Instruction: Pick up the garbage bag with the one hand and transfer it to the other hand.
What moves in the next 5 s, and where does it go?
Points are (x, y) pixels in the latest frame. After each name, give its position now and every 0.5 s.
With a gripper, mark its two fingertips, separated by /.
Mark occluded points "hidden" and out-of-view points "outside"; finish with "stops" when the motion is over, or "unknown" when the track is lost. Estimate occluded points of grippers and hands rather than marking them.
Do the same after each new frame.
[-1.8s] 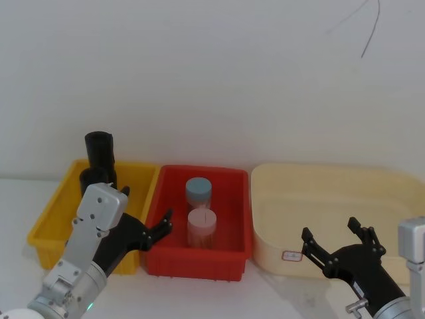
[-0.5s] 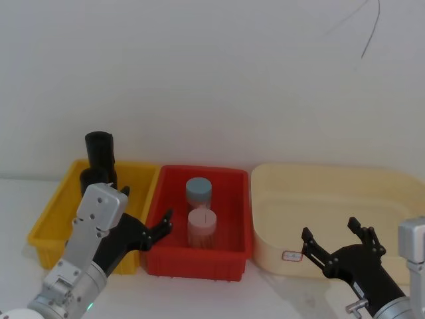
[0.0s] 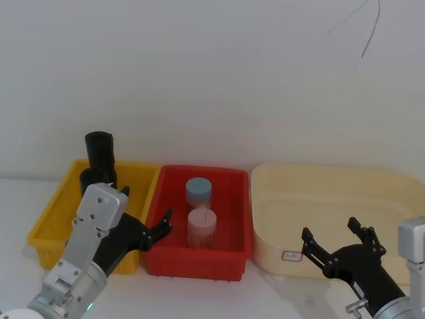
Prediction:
robot's right gripper: (305, 231)/(349, 220) (303, 230)/(347, 218) (287, 228)/(330, 207) (254, 229)/(290, 198) (213, 231)/(241, 195) (181, 222)/(208, 191) (174, 210)/(203, 182) (180, 216)/(208, 189) (183, 226)/(211, 199) (189, 228)/(215, 203) (188, 232)/(213, 208)

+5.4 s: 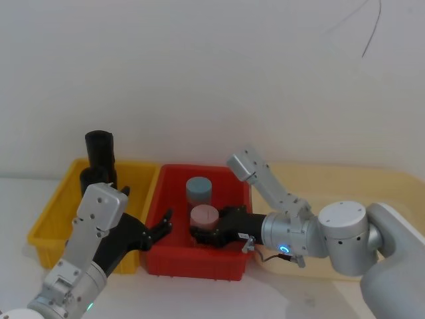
pink-lidded toothpick jar: (204, 225) (217, 207) (229, 188) (260, 170) (309, 172) (355, 195) (373, 205) (341, 208) (305, 225) (297, 225) (292, 226)
robot's left gripper: (131, 189)/(172, 212) (131, 189)/(172, 212) (131, 189)/(172, 212) (131, 189)/(172, 212) (131, 189)/(172, 212) (131, 189)/(172, 212) (131, 189)/(172, 212) (131, 189)/(172, 212) (131, 189)/(172, 212) (112, 179)/(155, 199) (69, 184)/(118, 197)
robot's right gripper: (191, 230)/(208, 213) (191, 227)/(209, 210) (209, 193)/(230, 176) (245, 164)/(269, 149) (293, 166)/(321, 154) (344, 192)/(376, 185) (363, 202)/(396, 197) (332, 182)/(363, 174) (313, 177)/(357, 164) (310, 175)/(353, 161) (309, 174)/(352, 160)

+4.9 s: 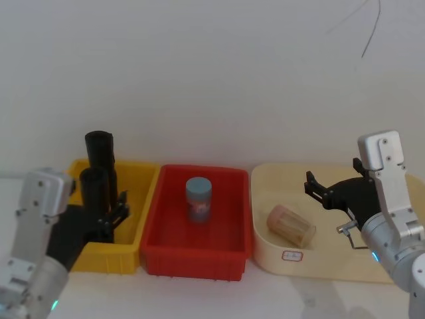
robot's left gripper: (76, 182)/(124, 196) (45, 193)/(96, 204) (58, 196)/(107, 208) (68, 193)/(115, 207) (78, 187)/(123, 201) (78, 184)/(124, 195) (83, 183)/(128, 193) (87, 180)/(132, 190) (86, 178)/(131, 188) (77, 175)/(122, 186) (75, 172)/(117, 183)

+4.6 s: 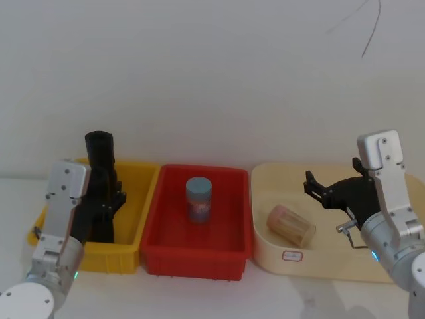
black garbage bag roll: (98, 207) (97, 206) (94, 206) (94, 204) (95, 202) (111, 185) (139, 155) (166, 135) (200, 134) (218, 133) (234, 133)
robot's left gripper: (76, 174)/(121, 185) (77, 172)/(115, 182) (84, 174)/(106, 179) (86, 174)/(104, 179) (89, 169)/(106, 173) (107, 149)/(124, 154) (136, 119)/(153, 125) (165, 97)/(181, 105) (201, 96)/(216, 104) (225, 93)/(240, 101) (235, 95)/(250, 104)
robot's right gripper: (308, 174)/(352, 160) (308, 174)/(352, 160) (308, 174)/(352, 160) (308, 174)/(352, 160) (308, 174)/(352, 160) (308, 174)/(352, 160) (308, 174)/(352, 160) (304, 170)/(347, 155) (283, 159)/(324, 139) (253, 159)/(290, 134) (240, 170)/(272, 143)

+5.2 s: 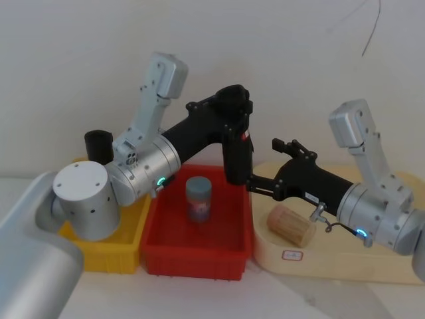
black garbage bag roll: (236, 134) (239, 137) (239, 138) (238, 138) (236, 138) (236, 138) (237, 137) (241, 136) (244, 135) (256, 132) (298, 126)
robot's left gripper: (238, 97)/(252, 105) (241, 100)/(255, 109) (241, 100)/(255, 109) (239, 99)/(253, 108) (237, 100)/(252, 108) (237, 100)/(251, 108) (237, 100)/(251, 108) (236, 100)/(251, 108) (229, 95)/(260, 113) (225, 93)/(263, 115) (225, 93)/(263, 115)
robot's right gripper: (240, 170)/(272, 142) (237, 167)/(269, 140) (231, 167)/(263, 141) (225, 169)/(256, 143) (219, 169)/(250, 145) (216, 167)/(245, 146) (220, 163)/(238, 150) (220, 163)/(238, 150) (220, 163)/(238, 150) (235, 154)/(254, 143) (274, 141)/(294, 133)

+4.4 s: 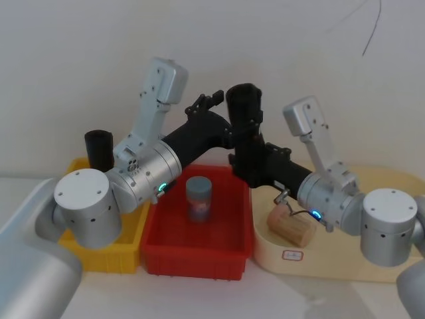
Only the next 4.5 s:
black garbage bag roll: (247, 134) (289, 127) (332, 121) (374, 114) (414, 113) (422, 113) (422, 112) (416, 176) (410, 220) (406, 237)
robot's right gripper: (231, 156)/(250, 145) (264, 143)/(284, 135) (307, 136)/(329, 131) (355, 134)/(378, 133) (398, 133)/(424, 133) (412, 133)/outside (403, 132)/outside (395, 131)/outside (389, 132)/outside (388, 132)/outside

